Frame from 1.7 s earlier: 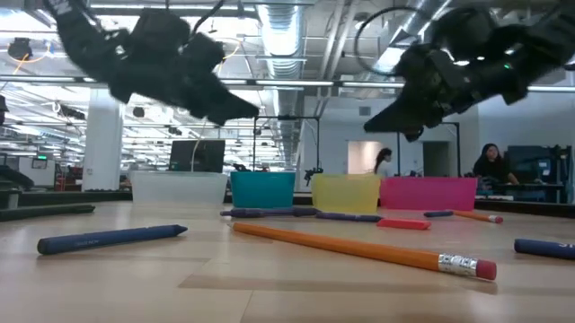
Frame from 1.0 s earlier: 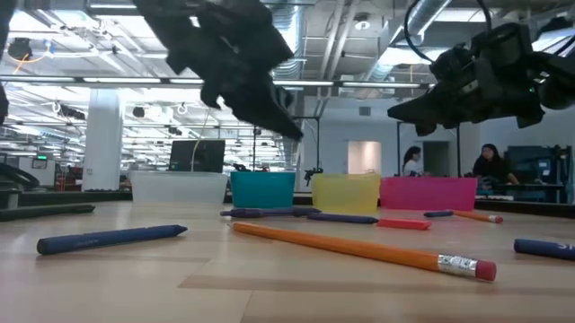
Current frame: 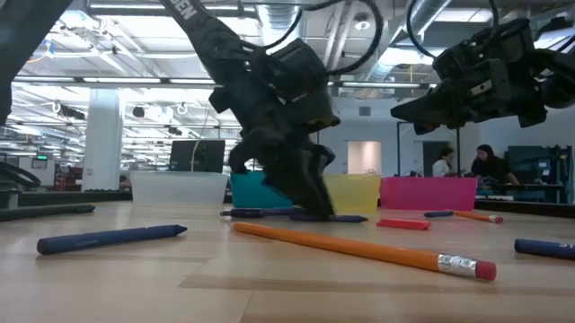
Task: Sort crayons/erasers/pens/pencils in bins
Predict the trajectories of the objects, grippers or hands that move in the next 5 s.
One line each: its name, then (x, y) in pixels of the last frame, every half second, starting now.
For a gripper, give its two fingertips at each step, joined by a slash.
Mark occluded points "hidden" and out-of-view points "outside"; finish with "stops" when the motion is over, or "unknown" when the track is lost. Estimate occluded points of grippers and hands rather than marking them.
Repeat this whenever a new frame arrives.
dark blue crayon: (330, 218) (330, 218) (330, 218) (327, 217) (316, 212) (318, 192) (324, 157) hidden hidden hidden hidden
robot's left gripper: (331, 216)/(326, 217) (327, 220)/(322, 222) (314, 226)/(309, 229) (305, 231)/(303, 232) (298, 215)/(297, 215) (300, 203)/(299, 203) (315, 149)/(315, 149) (332, 156)/(332, 156) (338, 177)/(338, 177) stops

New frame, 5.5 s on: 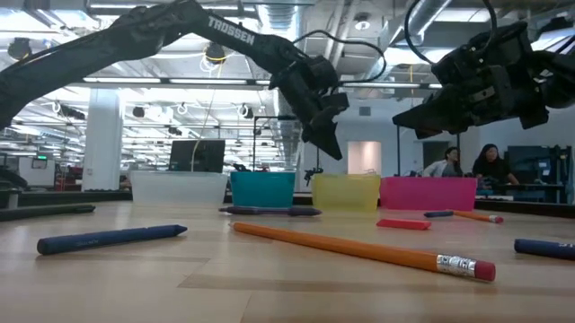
robot's left gripper: (338, 158)/(338, 158) (337, 158)/(337, 158) (339, 159)/(339, 159) (345, 160)/(345, 160) (317, 127)/(317, 127) (293, 138)/(293, 138) (247, 149)/(247, 149) (205, 153)/(205, 153) (261, 141)/(261, 141) (292, 172)/(292, 172) (281, 158)/(281, 158)
robot's right gripper: (396, 117)/(395, 117) (398, 127)/(397, 127) (399, 131)/(399, 132) (398, 128)/(398, 128) (397, 129)/(396, 129) (393, 125)/(393, 125) (386, 113)/(386, 113) (386, 106)/(386, 106) (380, 110)/(380, 110) (383, 123)/(383, 123) (401, 138)/(401, 139)

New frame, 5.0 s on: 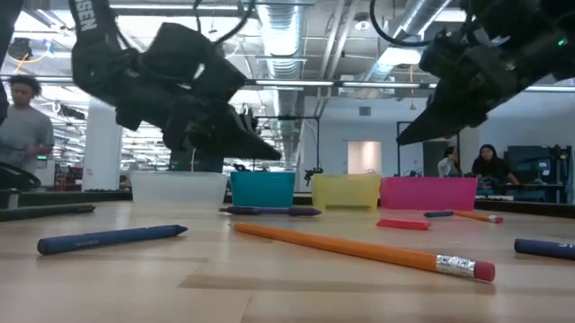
robot's left gripper: (281, 158)/(281, 158) (275, 133)/(275, 133) (274, 138)/(274, 138) stops
robot's right gripper: (401, 138)/(401, 139) (419, 157)/(420, 159) (417, 188)/(424, 193) (413, 224)/(421, 221) (410, 229)/(418, 223) (412, 220)/(422, 212) (409, 218)/(422, 210) (407, 218)/(418, 211) (409, 232)/(421, 226) (413, 234)/(420, 228) (413, 233)/(417, 228)

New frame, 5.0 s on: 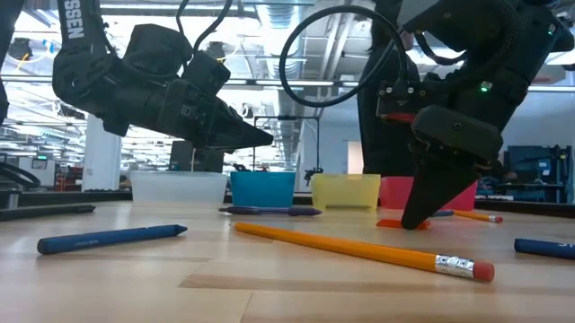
red eraser: (403, 224) (403, 224) (403, 224) (403, 224) (402, 223) (402, 223) (402, 223) (400, 223) (398, 222) (382, 209) (347, 177)
robot's left gripper: (272, 142)/(272, 142) (272, 142)/(272, 142) (272, 142)/(272, 142) (272, 142)/(272, 142) (272, 142)/(272, 142) (272, 142)/(272, 142) (272, 143)/(272, 143) (272, 142)/(272, 142) (273, 141)/(273, 141) (280, 153)/(279, 153) (297, 144)/(288, 153)
robot's right gripper: (413, 233)/(417, 228) (423, 226)/(427, 217) (411, 224)/(417, 214) (412, 230)/(416, 224) (411, 229)/(413, 225) (416, 221)/(418, 211) (413, 237)/(416, 228) (406, 233)/(406, 230) (404, 227)/(404, 226) (389, 211)/(390, 211) (348, 176)/(350, 179)

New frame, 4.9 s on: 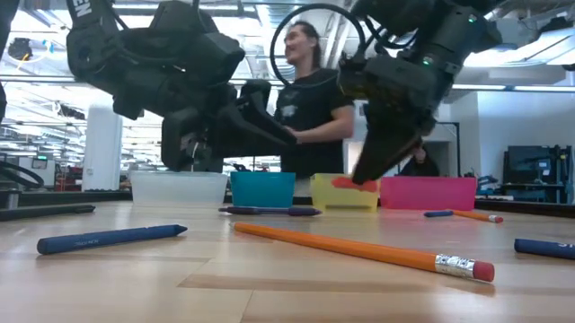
red eraser: (355, 184) (314, 151) (299, 137) (301, 134) (264, 119) hidden hidden hidden hidden hidden hidden
robot's left gripper: (296, 144)/(288, 152) (298, 142)/(291, 152) (297, 140)/(293, 145) (297, 143)/(297, 143) (269, 122)/(269, 122) (193, 120)/(193, 120) (182, 157)/(182, 157) (192, 183)/(192, 183) (191, 184)/(194, 184) (180, 182)/(184, 183) (193, 143)/(195, 143)
robot's right gripper: (355, 180)/(357, 183) (308, 140)/(311, 146) (300, 132)/(302, 138) (312, 134)/(314, 149) (379, 123)/(375, 125) (383, 134)/(382, 134) (383, 133)/(383, 133) (385, 135)/(385, 135) stops

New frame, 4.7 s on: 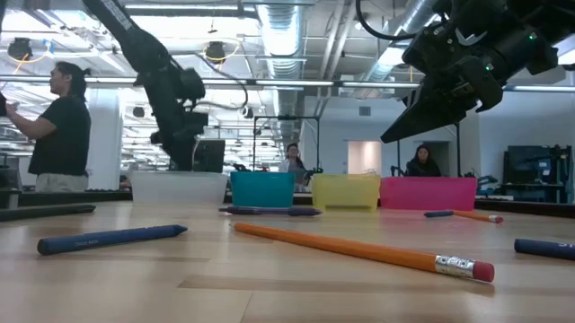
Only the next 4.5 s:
robot's left gripper: (185, 169)/(189, 169) (198, 127)/(199, 127) (229, 115)/(229, 115) (249, 107)/(249, 107) (245, 107)/(245, 107) (251, 136)/(251, 136) (248, 138)/(248, 138) (222, 145)/(221, 144) (218, 173)/(213, 174) (233, 189)/(228, 191)
robot's right gripper: (386, 137)/(386, 137) (386, 138)/(386, 138) (385, 131)/(385, 131) (388, 135)/(388, 135) (386, 133)/(385, 133) (387, 135)/(386, 135) (387, 137)/(387, 137) (391, 144)/(390, 144) (392, 147)/(392, 147) (392, 153)/(392, 153)

